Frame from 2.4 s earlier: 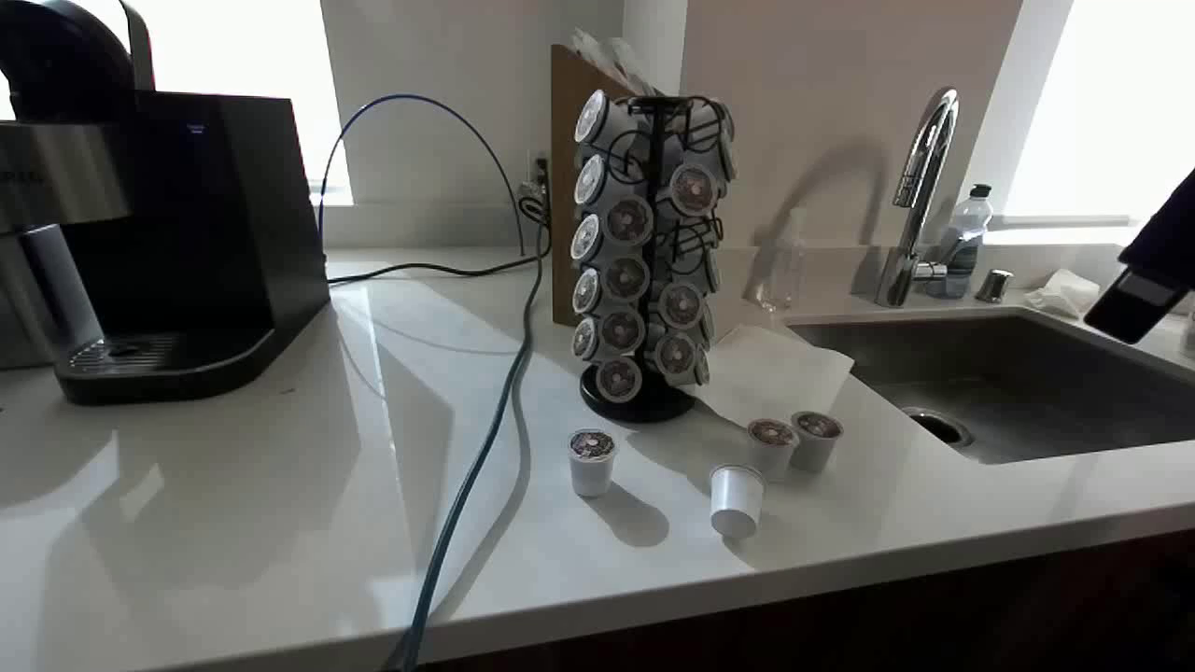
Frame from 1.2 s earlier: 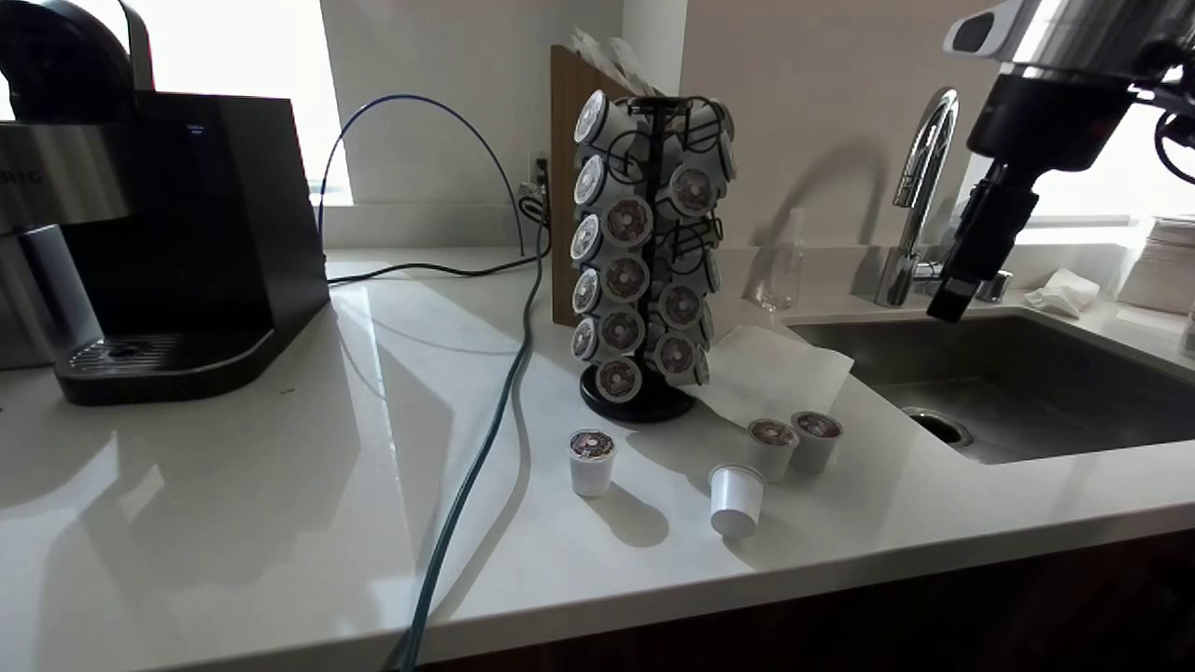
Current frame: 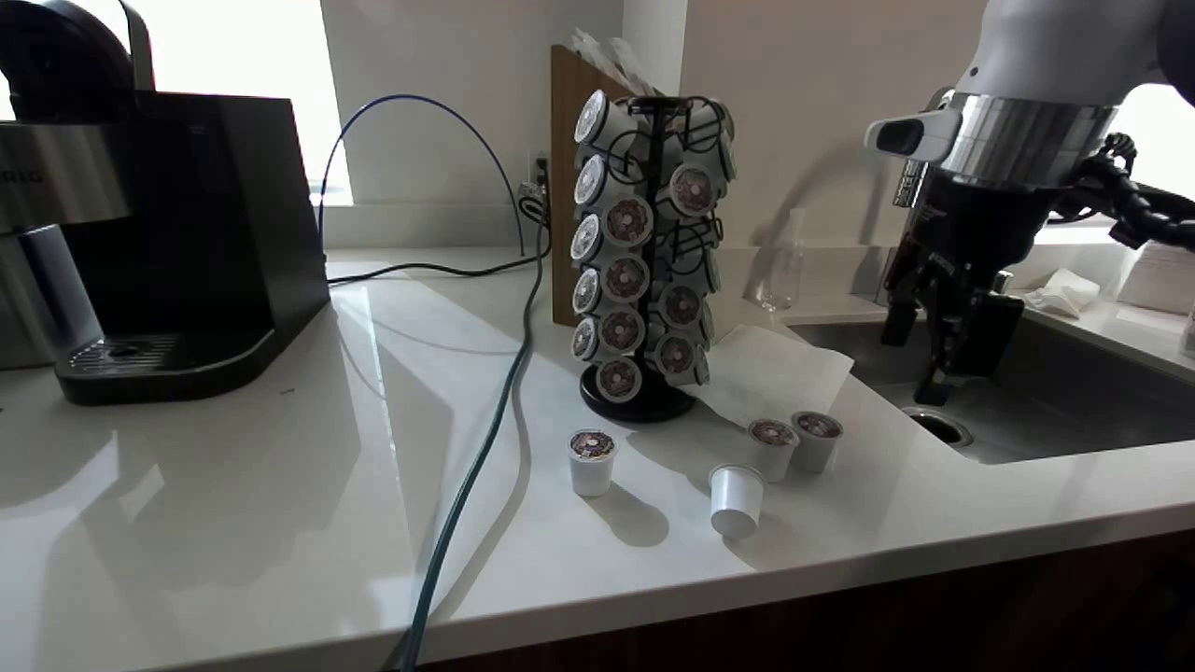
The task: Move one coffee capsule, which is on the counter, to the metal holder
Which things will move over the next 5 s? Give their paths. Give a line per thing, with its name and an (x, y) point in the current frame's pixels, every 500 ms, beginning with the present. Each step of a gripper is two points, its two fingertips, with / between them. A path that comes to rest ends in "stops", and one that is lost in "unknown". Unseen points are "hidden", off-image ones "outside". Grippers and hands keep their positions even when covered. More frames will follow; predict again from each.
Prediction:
white coffee capsule: (814, 441) (814, 441) (814, 441) (814, 441) (814, 441) (814, 441) (814, 441) (814, 437) (872, 386) (890, 275) (870, 164)
gripper: (889, 347)/(925, 401) (880, 354)/(914, 405) (838, 372)/(866, 425) (824, 389)/(849, 442) (819, 393)/(841, 443) (813, 405)/(832, 451) (805, 411)/(819, 447) (802, 413)/(814, 442) (864, 364)/(873, 389) (912, 258)/(920, 273) (888, 134)/(885, 146)

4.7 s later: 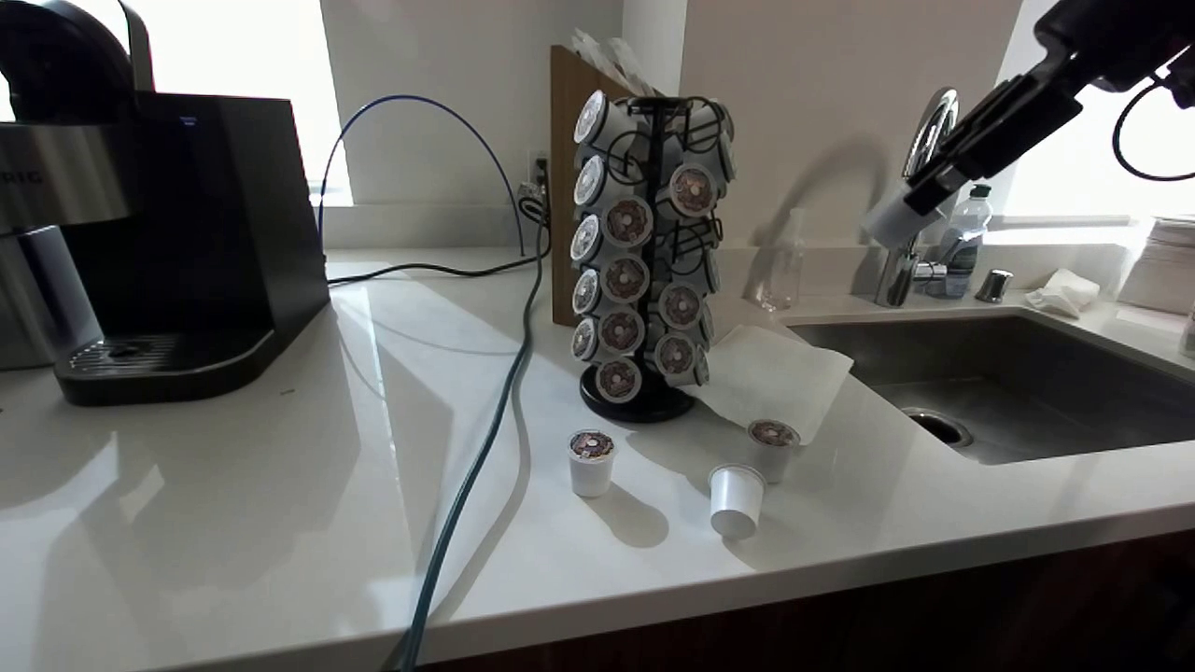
white coffee capsule: (896, 218) (859, 168) (839, 193) (819, 214) (790, 204) (760, 194) (752, 194) (762, 201) (772, 209) (765, 208) (758, 208)
gripper: (908, 196)/(911, 208) (877, 112)/(869, 126) (851, 183)/(842, 185) (850, 212)/(841, 211) (818, 181)/(804, 174) (779, 185)/(762, 176) (774, 189)/(755, 181) (775, 191)/(756, 183) (800, 201)/(781, 194) (791, 201)/(773, 190) (784, 219)/(769, 206)

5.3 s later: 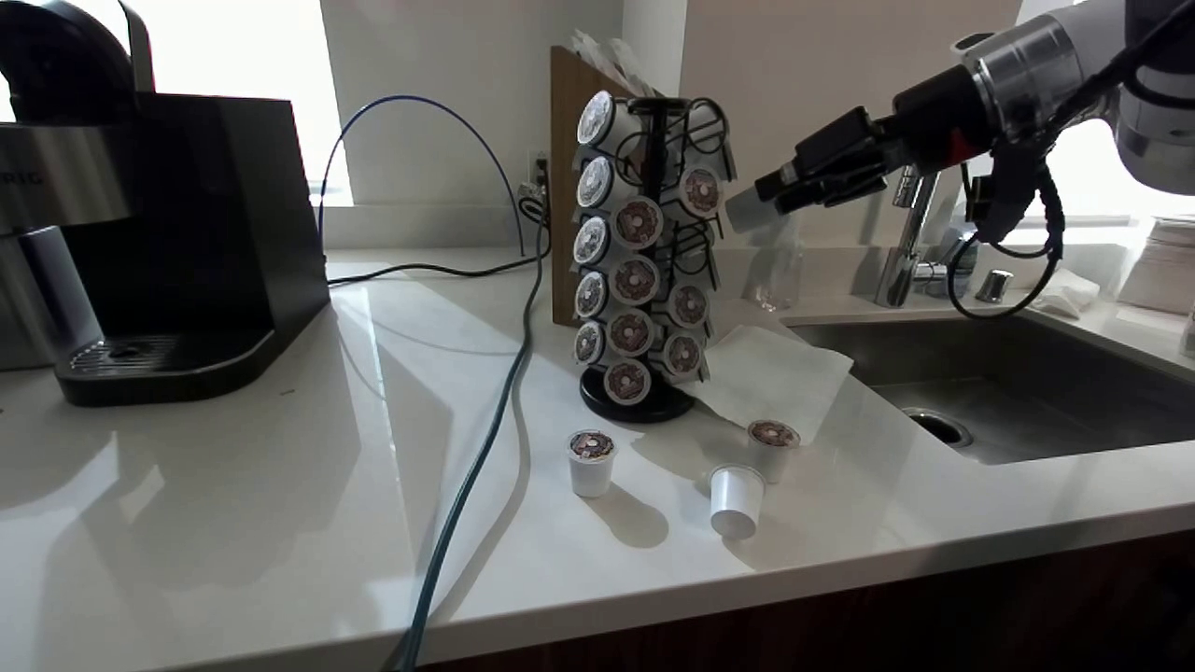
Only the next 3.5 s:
white coffee capsule: (754, 207) (741, 207) (729, 208) (718, 215) (709, 221) stops
gripper: (771, 207)/(757, 193) (760, 205)/(747, 190) (744, 212)/(731, 198) (734, 216)/(719, 202) (721, 217)/(703, 209) (724, 213)/(694, 207) (748, 224)/(719, 222) (816, 219)/(809, 218)

